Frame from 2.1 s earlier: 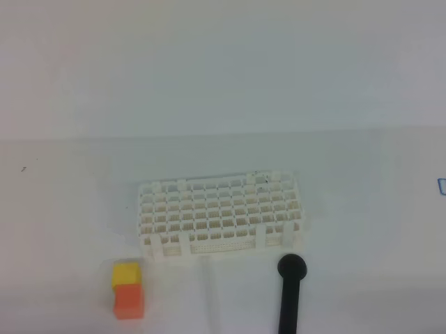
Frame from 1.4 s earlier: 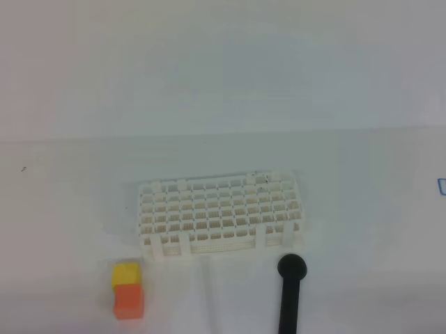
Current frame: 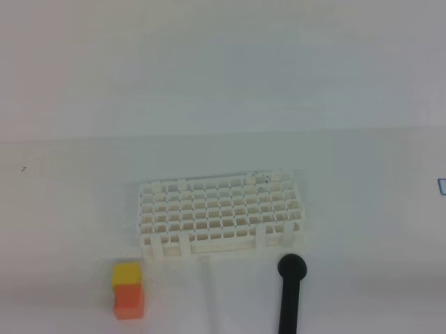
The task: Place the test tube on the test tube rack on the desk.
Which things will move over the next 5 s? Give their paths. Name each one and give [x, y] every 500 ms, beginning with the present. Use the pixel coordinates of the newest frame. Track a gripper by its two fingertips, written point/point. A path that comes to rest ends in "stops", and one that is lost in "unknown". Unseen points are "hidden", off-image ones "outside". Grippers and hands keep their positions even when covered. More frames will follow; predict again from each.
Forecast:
left gripper: outside outside outside outside outside outside [72, 303]/[76, 319] [138, 300]/[144, 316] [188, 321]/[198, 333] [192, 297]/[216, 321] [196, 292]/[230, 293]

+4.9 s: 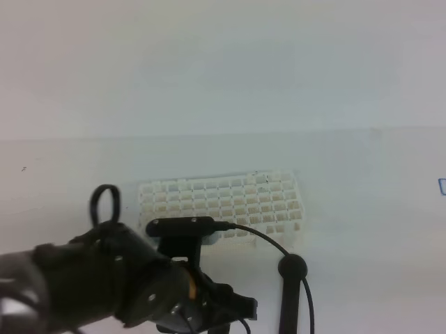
clear glass test tube: [210, 300] hidden hidden hidden hidden hidden [192, 149] [219, 121] [242, 126] [257, 123] [261, 124]
left gripper: [197, 289]/[230, 291] [195, 302]/[231, 299] [197, 310]/[230, 306] [206, 314]/[220, 312] [206, 314]/[217, 312] [185, 295]/[197, 296] [177, 215]/[197, 221] [211, 178]/[231, 185] [242, 183]/[262, 193] [257, 179]/[276, 189] [261, 180]/[280, 191]
right gripper: outside outside outside outside outside outside outside [415, 217]/[420, 197] [342, 126]/[353, 96] [269, 97]/[286, 70] [255, 81]/[270, 56]

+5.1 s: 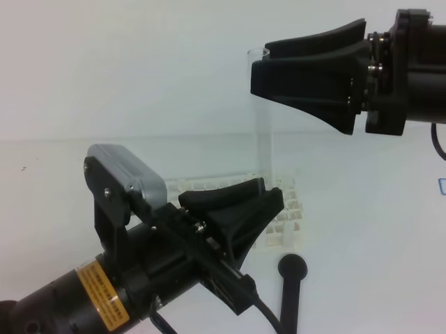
clear glass test tube: [262, 125] [263, 123] [263, 124] [271, 109] [288, 77] [282, 84] [278, 90] [282, 85] [272, 91] [234, 123] hidden
left gripper: [261, 180]/[281, 191] [263, 178]/[282, 189] [263, 180]/[284, 193] [231, 190]/[258, 206] [155, 213]/[186, 235] [69, 270]/[89, 290] [18, 306]/[33, 325] stops
right gripper: [252, 78]/[266, 54] [236, 84]/[246, 63] [236, 80]/[243, 64] [245, 62]/[253, 45] [263, 23]/[275, 5] [257, 31]/[268, 11] [252, 37]/[262, 17] [256, 31]/[267, 12] [245, 39]/[259, 22] [202, 76]/[221, 66] [153, 105]/[172, 96]

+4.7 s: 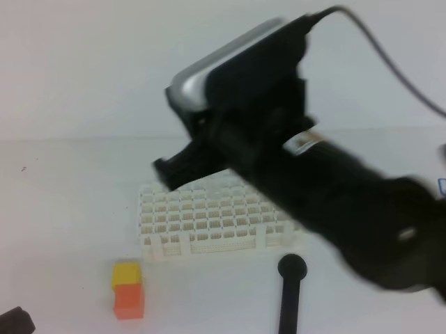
clear glass test tube: hidden hidden [149, 172] [142, 183] [138, 194] [140, 201] [142, 205] [143, 208] [145, 210] [144, 214] [142, 217]
right gripper: [170, 94]/[190, 85] [142, 113]/[161, 104] [119, 130]/[136, 122] [112, 142]/[130, 135] [109, 156]/[126, 148] [112, 166]/[129, 158] [116, 172]/[133, 164] [119, 175]/[136, 168] [121, 179]/[138, 172] [123, 188]/[139, 180] [124, 198]/[140, 190]

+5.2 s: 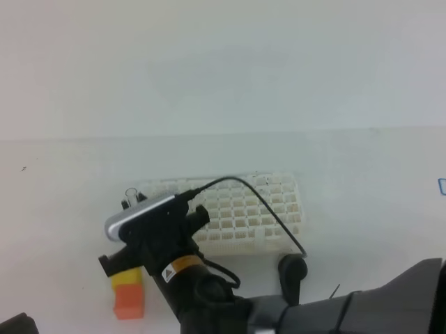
right gripper: [124, 202]/[141, 194] [107, 173]/[137, 160] [121, 32]/[171, 27] [236, 126]/[252, 112] outside outside outside outside outside outside outside

